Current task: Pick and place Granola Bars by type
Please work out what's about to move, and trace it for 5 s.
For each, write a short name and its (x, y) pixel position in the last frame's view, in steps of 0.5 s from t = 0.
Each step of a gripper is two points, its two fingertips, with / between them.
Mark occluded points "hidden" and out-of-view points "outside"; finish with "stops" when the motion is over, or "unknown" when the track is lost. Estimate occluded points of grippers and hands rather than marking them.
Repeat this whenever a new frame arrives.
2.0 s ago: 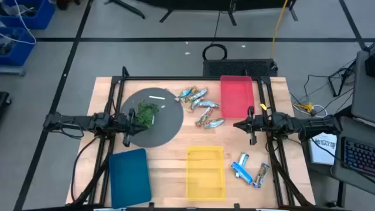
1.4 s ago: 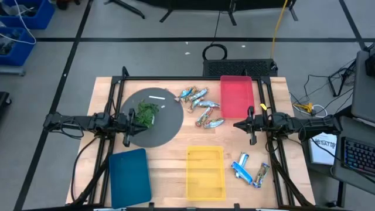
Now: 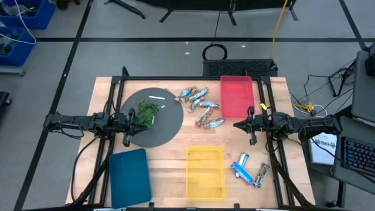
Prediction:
bright blue granola bar: (242, 172) (242, 172) (242, 172) (242, 172) (241, 172) (238, 171) (235, 170) (227, 156) (223, 122) (219, 141) (214, 154)
robot's right gripper: (234, 125)/(234, 125) (232, 106)/(232, 106) (236, 142)/(236, 140) (239, 168)/(240, 166) (241, 172)/(242, 169) (242, 171)/(243, 169) (237, 171)/(237, 171) (229, 153)/(229, 153) (227, 120)/(227, 120) (221, 138)/(221, 138) (210, 162)/(210, 162)

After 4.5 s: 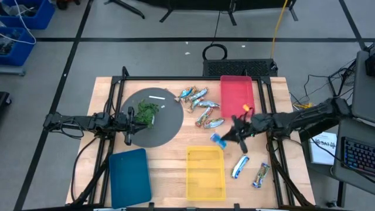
bright blue granola bar: (219, 141) (214, 154) (209, 168) (208, 173) stops
dark blue and brown granola bar: (261, 175) (261, 175) (261, 175) (261, 175) (261, 175) hidden hidden hidden (238, 161) stops
white and blue granola bar: (240, 166) (240, 166) (240, 166) (240, 166) (240, 166) (240, 166) (236, 165) (233, 163) stops
robot's right gripper: (221, 138)/(221, 138) (210, 162)/(210, 162) (209, 169)/(209, 165) (241, 170)/(242, 168) (263, 186)/(263, 186) (261, 179)/(261, 179) (245, 165)/(245, 165) (246, 157)/(246, 157) (246, 162)/(250, 158) (240, 155)/(244, 151) (237, 152)/(240, 148)

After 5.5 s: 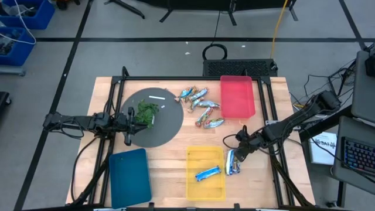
dark blue and brown granola bar: (237, 161) (230, 161) (221, 162) (210, 171) (204, 165) stops
robot's right gripper: (236, 153)/(238, 151) (233, 151)/(233, 151) (221, 150)/(221, 150) (207, 162)/(207, 162) (214, 160)/(215, 153) (228, 151)/(230, 146) (227, 155)/(228, 152) (225, 155)/(226, 151) (223, 156)/(225, 152) (224, 156)/(225, 155) (224, 152)/(224, 152)

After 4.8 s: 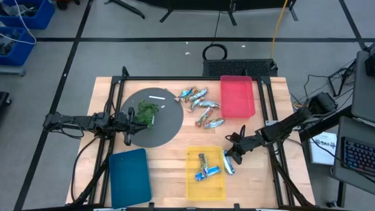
dark blue and brown granola bar: (203, 165) (201, 166) (201, 166) (200, 167) (203, 174) (203, 174) (203, 173) (202, 168) stops
white and blue granola bar: (227, 162) (225, 157) (218, 168) (210, 179) (221, 178) (221, 178) (221, 176) (219, 172) stops
yellow tray: (205, 173) (204, 173) (204, 174) (204, 174) (215, 179) (215, 179) (214, 177) (212, 170) stops
robot's right gripper: (224, 154)/(224, 154) (224, 149)/(224, 149) (207, 167)/(207, 167) (207, 171)/(207, 169) (206, 168)/(206, 164) (209, 164)/(209, 164) (204, 150)/(204, 150) (201, 156)/(201, 156) (225, 139)/(225, 139) (232, 123)/(232, 123) (230, 121)/(230, 121)

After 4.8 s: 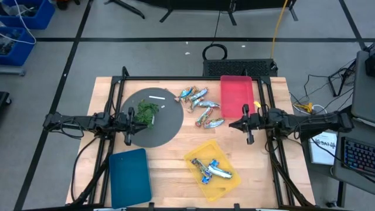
light blue and orange granola bar: (185, 94) (185, 94) (185, 94) (185, 94) (185, 94) (184, 94) (183, 93) (183, 92) (183, 92) (183, 92) (166, 116)
robot's left gripper: (148, 126)/(148, 127) (148, 126)/(148, 127) (150, 118)/(150, 120) (163, 95)/(164, 96) (176, 92)/(177, 94) (179, 97)/(183, 102) (178, 93)/(181, 98) (174, 92)/(176, 96) (176, 95)/(177, 97) (177, 95)/(177, 95) (167, 106)/(167, 106)

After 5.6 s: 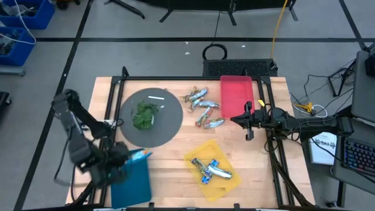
light blue and orange granola bar: (138, 156) (129, 167) (128, 164) stops
robot's left gripper: (128, 160)/(128, 160) (120, 171)/(120, 171) (118, 163)/(118, 163) (119, 163)/(121, 166) (145, 117)/(148, 120) (181, 88)/(182, 92) (202, 95)/(203, 99) (197, 104)/(198, 106) (192, 106)/(194, 108) (190, 108)/(192, 110) (192, 109)/(194, 112)

